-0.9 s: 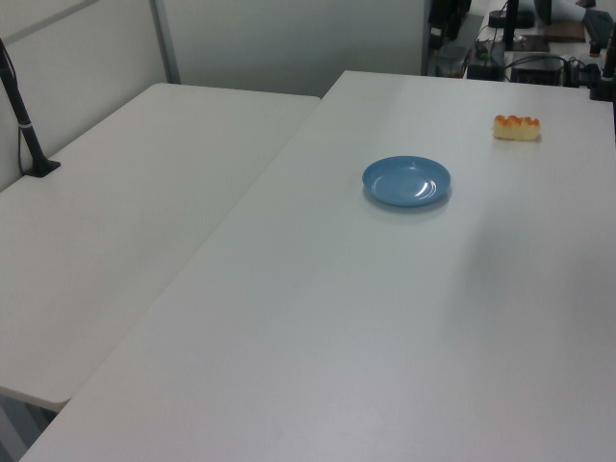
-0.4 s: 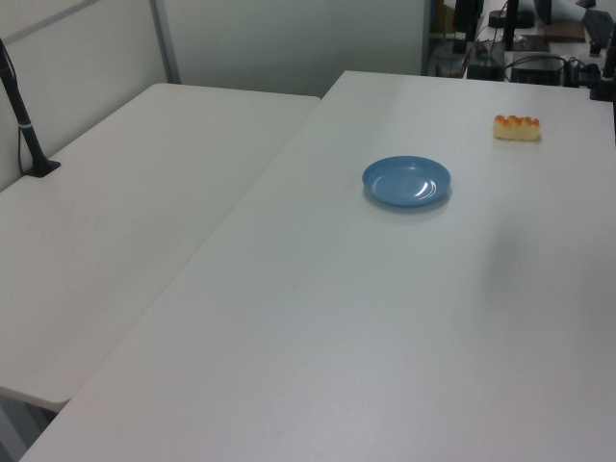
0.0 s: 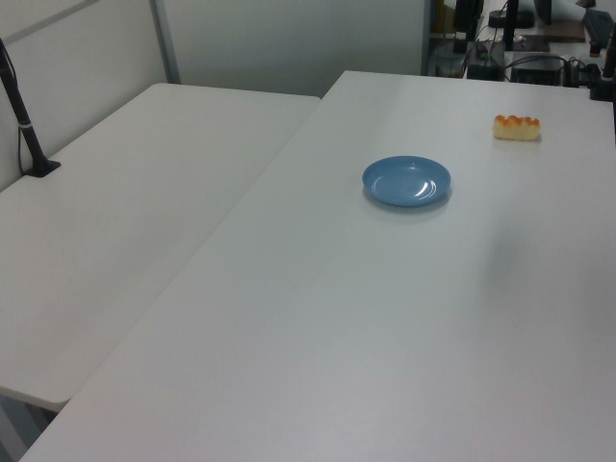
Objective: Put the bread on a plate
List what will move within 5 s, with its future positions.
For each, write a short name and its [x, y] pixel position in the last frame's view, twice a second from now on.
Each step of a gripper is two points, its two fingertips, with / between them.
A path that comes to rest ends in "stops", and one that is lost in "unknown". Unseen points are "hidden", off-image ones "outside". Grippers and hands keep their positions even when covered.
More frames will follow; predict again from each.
yellow bread with orange top: [516, 128] [516, 128] [516, 128] [516, 128] [516, 128] [516, 128] [516, 128] [516, 128] [516, 128] [517, 127] [504, 123]
gripper: [468, 42]/[459, 54] [470, 40]/[461, 53] [470, 40]/[462, 53] [496, 17]/[489, 31] [539, 31]/[536, 46] [545, 67]/[541, 86] [527, 93]/[519, 108] [524, 105]/[515, 121] [526, 113]/[517, 129] [521, 124]/[518, 131] [512, 125]/[510, 129]

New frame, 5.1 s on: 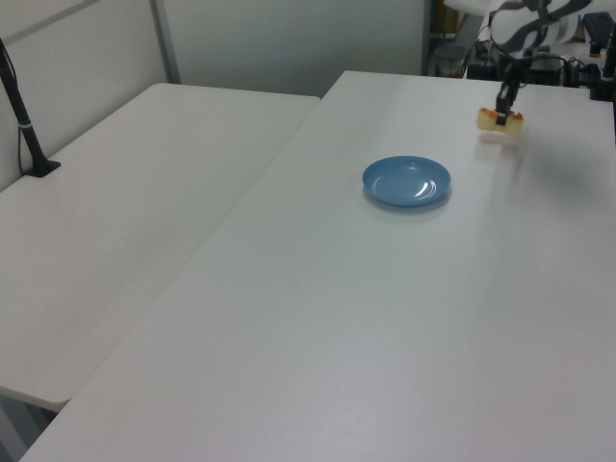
yellow bread with orange top: [500, 121] [463, 88] [434, 89] [408, 126] [402, 158] [404, 175] stops
gripper: [503, 120]/[500, 123] [469, 85]/[466, 87] [439, 91]/[435, 92] [413, 127]/[409, 129] [408, 157]/[404, 159] [410, 172]/[404, 177] [416, 161]/[397, 175] [445, 83]/[425, 95] [485, 27]/[471, 42] [472, 31]/[464, 47] [472, 32]/[465, 48]

